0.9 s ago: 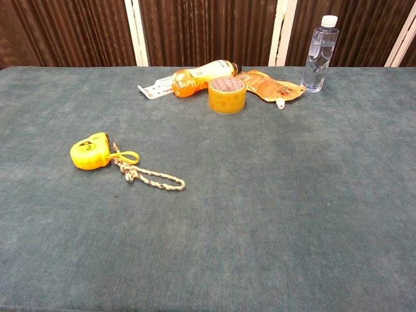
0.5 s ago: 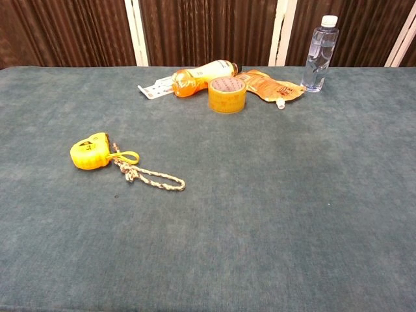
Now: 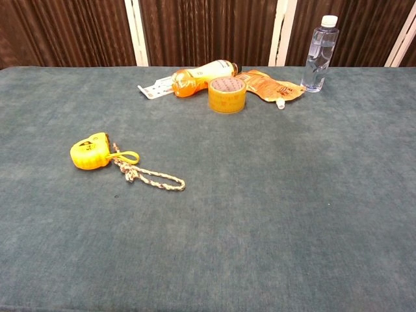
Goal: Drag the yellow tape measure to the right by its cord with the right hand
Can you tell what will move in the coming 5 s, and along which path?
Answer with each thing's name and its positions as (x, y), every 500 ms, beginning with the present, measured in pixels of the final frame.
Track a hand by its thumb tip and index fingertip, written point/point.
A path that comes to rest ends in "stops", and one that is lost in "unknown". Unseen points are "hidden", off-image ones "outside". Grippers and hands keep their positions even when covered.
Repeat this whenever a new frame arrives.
yellow tape measure: (91, 151) (91, 151) (91, 151) (91, 151) (91, 151) (91, 151) (91, 151) (91, 151) (111, 157) (149, 163) (219, 171)
knotted braided cord: (146, 174) (146, 174) (146, 174) (146, 174) (146, 174) (146, 174) (150, 175) (173, 172) (221, 157) (277, 144) (348, 140)
five-fingered robot hand: outside (378, 131)/(322, 49) (240, 166)/(195, 112) (194, 184)/(167, 151) (187, 196)/(172, 176) (181, 195)/(177, 185) (185, 193)/(187, 190) (216, 176)/(220, 174) (267, 157)/(272, 152) (325, 140)/(332, 134) outside

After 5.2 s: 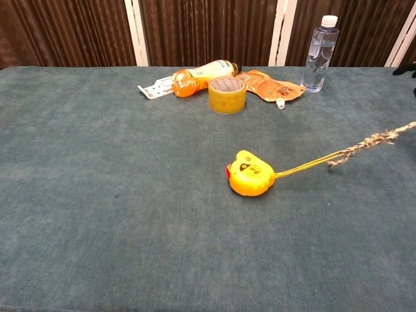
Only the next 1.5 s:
yellow tape measure: (250, 175) (333, 180) (354, 183) (354, 183)
knotted braided cord: (378, 139) (408, 148) (415, 162) (415, 162)

